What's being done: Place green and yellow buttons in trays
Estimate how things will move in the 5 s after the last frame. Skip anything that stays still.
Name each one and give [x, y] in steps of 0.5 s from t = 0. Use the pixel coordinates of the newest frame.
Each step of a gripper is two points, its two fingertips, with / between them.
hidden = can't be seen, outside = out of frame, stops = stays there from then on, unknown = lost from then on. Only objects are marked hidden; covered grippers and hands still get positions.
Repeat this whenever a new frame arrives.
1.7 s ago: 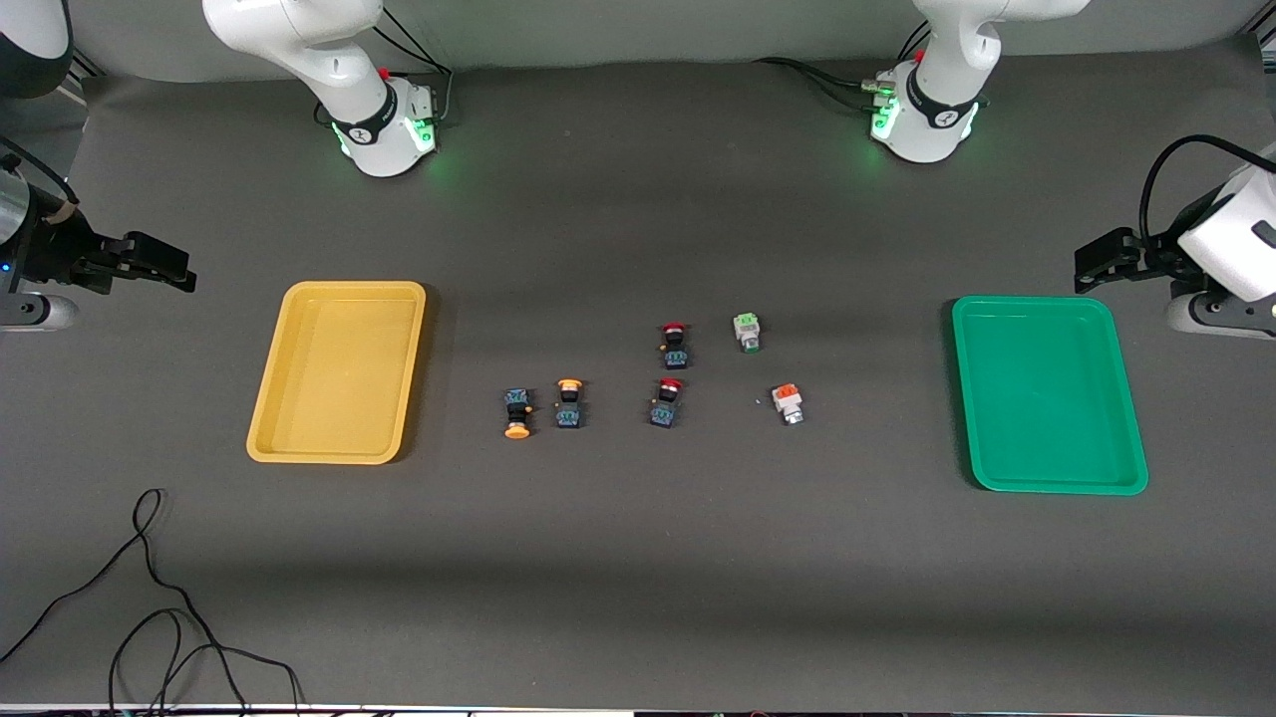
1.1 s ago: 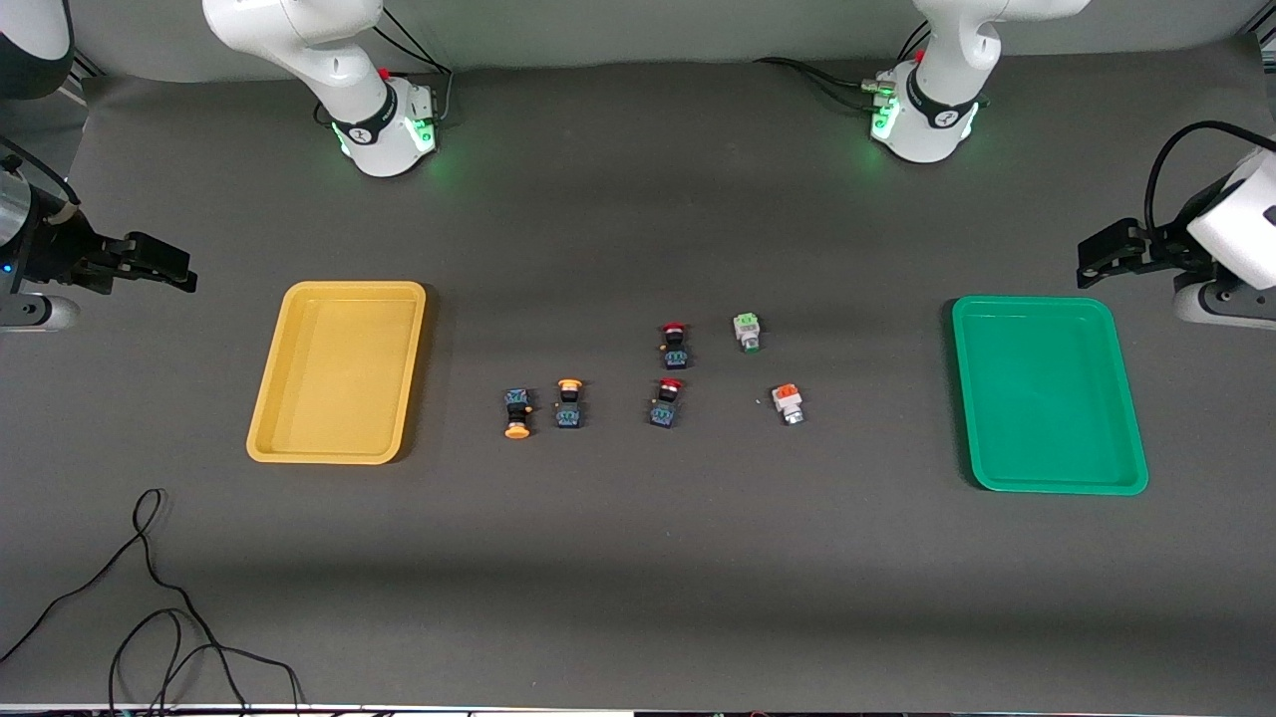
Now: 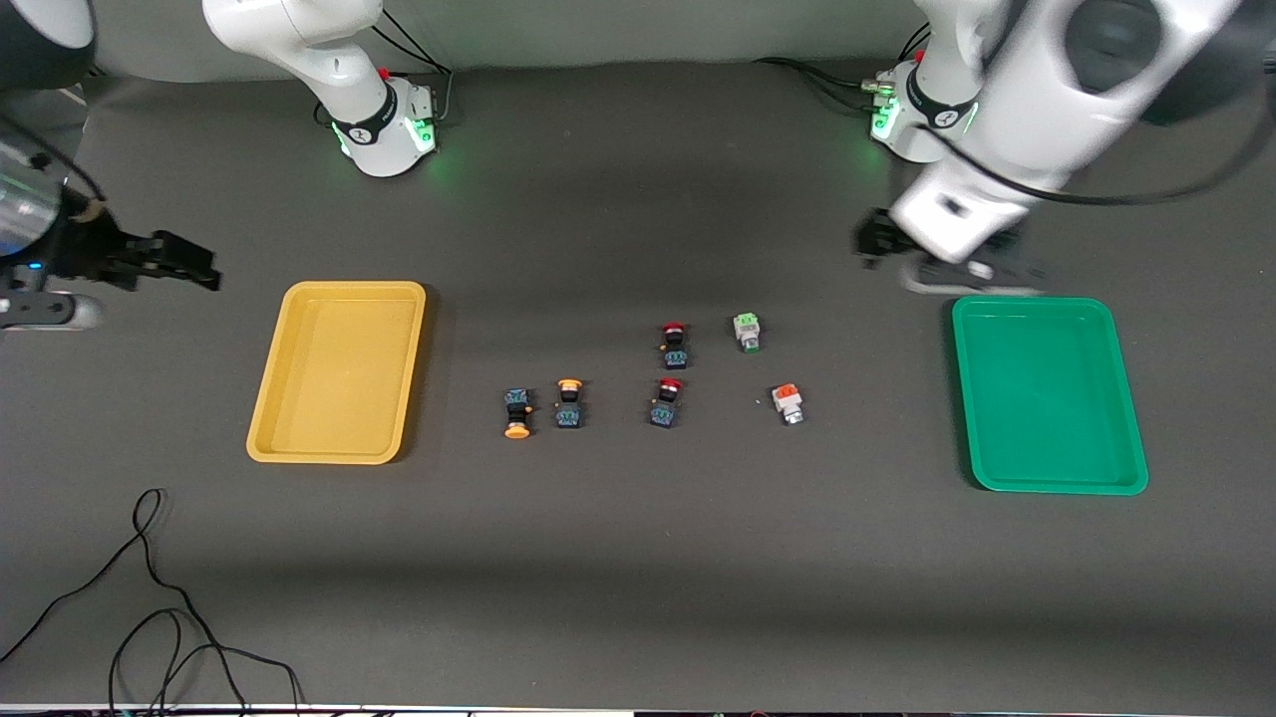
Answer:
white button with green back: [746, 331] [746, 331] hidden hidden hidden hidden [1045, 348] [1023, 395] stops
yellow-capped black button: [518, 412] [518, 412] [518, 412] [518, 412] [518, 412] [517, 412] [506, 409] [450, 401] [341, 387] [333, 384] [345, 384]
robot's left gripper: [871, 263]/[945, 264] [757, 241]/[827, 239] [744, 314]/[800, 313] [725, 327]/[775, 326] [738, 331]/[760, 330] [803, 336]/[830, 331] [1053, 335]/[1084, 333] [1016, 393]/[1041, 393] [1034, 397]/[1094, 398] [1011, 398]/[1080, 402] [794, 395]/[856, 392]
robot's right gripper: [142, 284]/[217, 284] [283, 297]/[354, 300] [394, 357]/[453, 360] [466, 386]/[520, 386] [483, 399]/[534, 399] [486, 403]/[535, 403] [502, 405]/[524, 406] [448, 389]/[472, 389] [325, 377]/[348, 373] [322, 375]/[344, 371] [336, 378]/[357, 375]

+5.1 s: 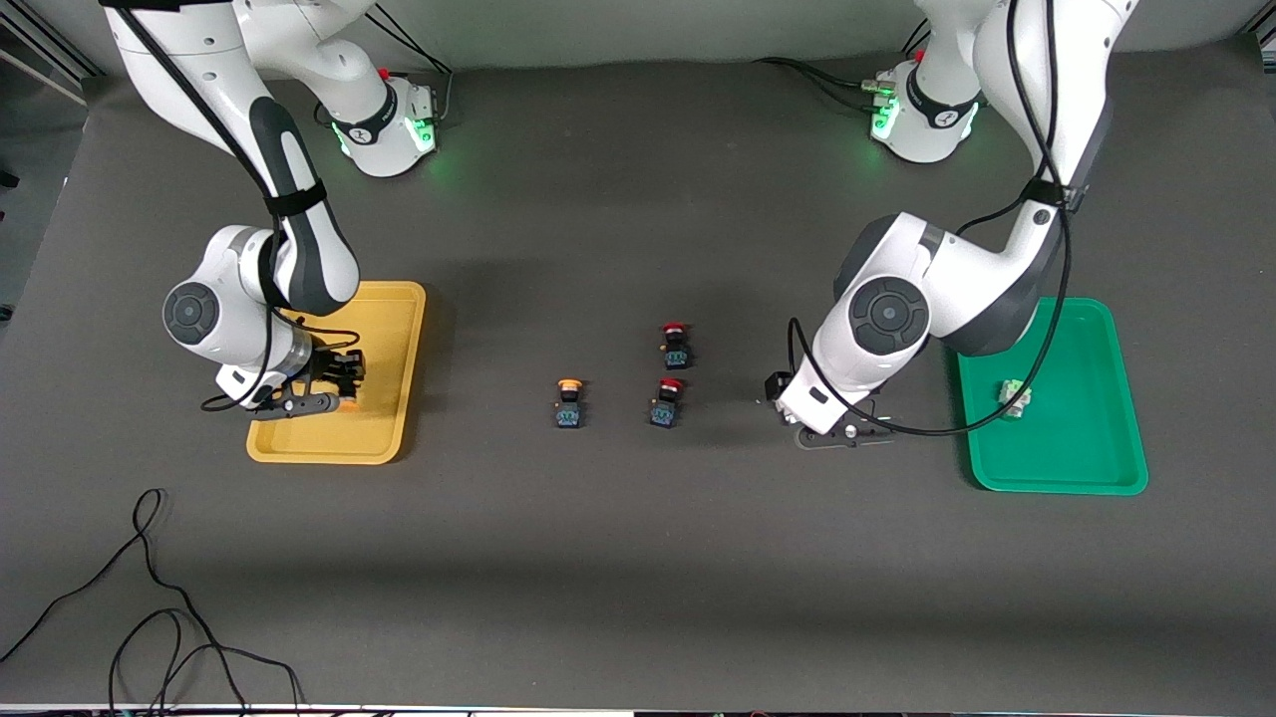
white button with orange back: [788, 402] hidden [773, 410] [809, 405] [1017, 382] [1152, 373] [1092, 393] [1071, 396] stops
yellow-capped black button: [568, 402] [568, 402] [568, 402] [569, 402] [573, 403] [569, 405] [465, 391] [335, 379] [286, 382] [307, 384] [305, 384]
robot's left gripper: [786, 396]/[847, 391] [769, 419]/[818, 402] [776, 413]/[803, 403] [811, 405]/[835, 398] [981, 370]/[1012, 366] [1161, 378]/[1192, 378] [1064, 396]/[1088, 398] [1090, 390]/[1151, 396] [1219, 316]/outside [1106, 283]/[1191, 294] [1066, 269]/[1152, 280]
robot's right gripper: [336, 379]/[358, 375] [320, 382]/[369, 374] [395, 389]/[447, 388] [505, 402]/[556, 408] [546, 409]/[593, 415] [558, 416]/[579, 419] [474, 400]/[497, 404] [312, 383]/[336, 382] [279, 392]/[302, 389] [316, 393]/[337, 390] [311, 394]/[333, 391]

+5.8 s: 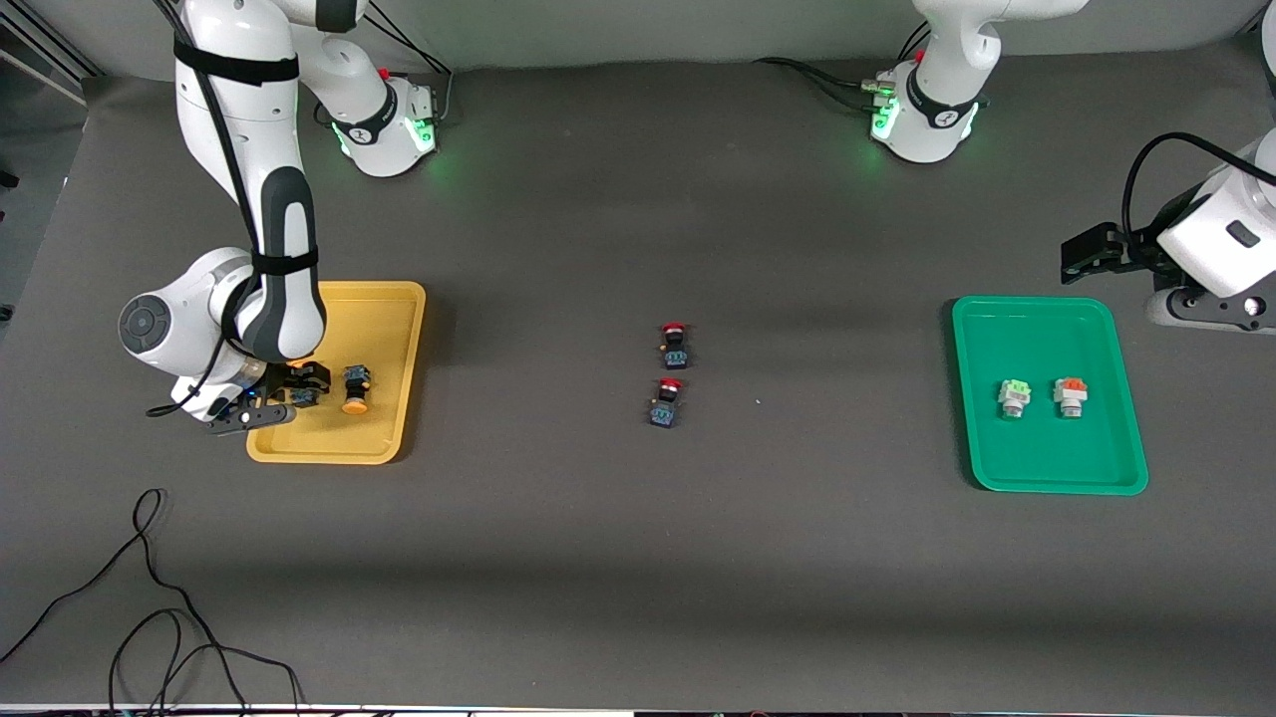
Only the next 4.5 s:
robot's right gripper: [283, 396]/[323, 389] [252, 398]/[300, 387] [155, 361]/[208, 348] [80, 280]/[151, 277] [114, 271]/[184, 283] [114, 286]/[181, 299] [67, 289]/[138, 296] [55, 273]/[128, 274] [101, 265]/[180, 265] [93, 293]/[174, 294]

